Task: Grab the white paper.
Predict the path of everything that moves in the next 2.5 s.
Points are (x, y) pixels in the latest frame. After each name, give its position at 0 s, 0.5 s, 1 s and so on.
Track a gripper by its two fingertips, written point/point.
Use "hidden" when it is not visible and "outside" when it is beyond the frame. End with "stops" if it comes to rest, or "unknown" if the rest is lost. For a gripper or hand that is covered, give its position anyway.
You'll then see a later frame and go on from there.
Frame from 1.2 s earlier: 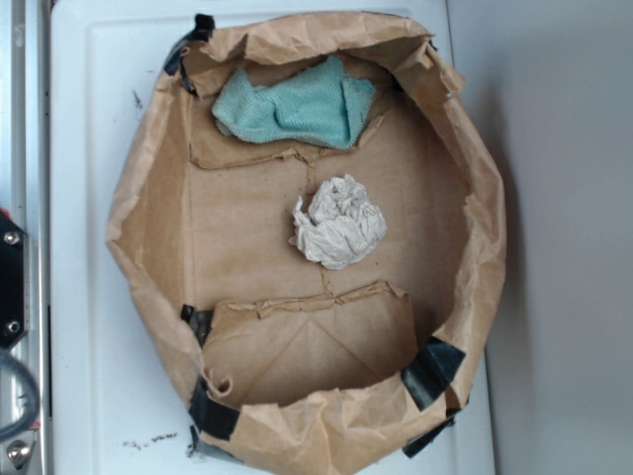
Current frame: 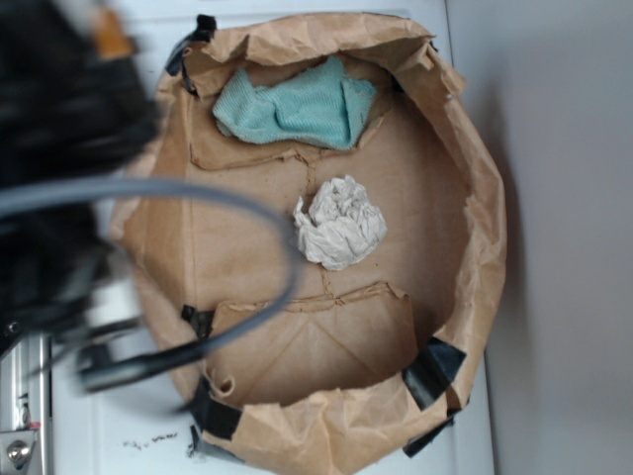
crumpled white paper: (338, 223) (338, 223) (338, 223) (338, 223) (349, 225) (362, 219)
black robot gripper: (20, 213)/(124, 203) (240, 178)/(345, 180) (302, 178)/(400, 186) (295, 214)/(387, 222) (323, 225)/(388, 230) (347, 219)/(392, 223)

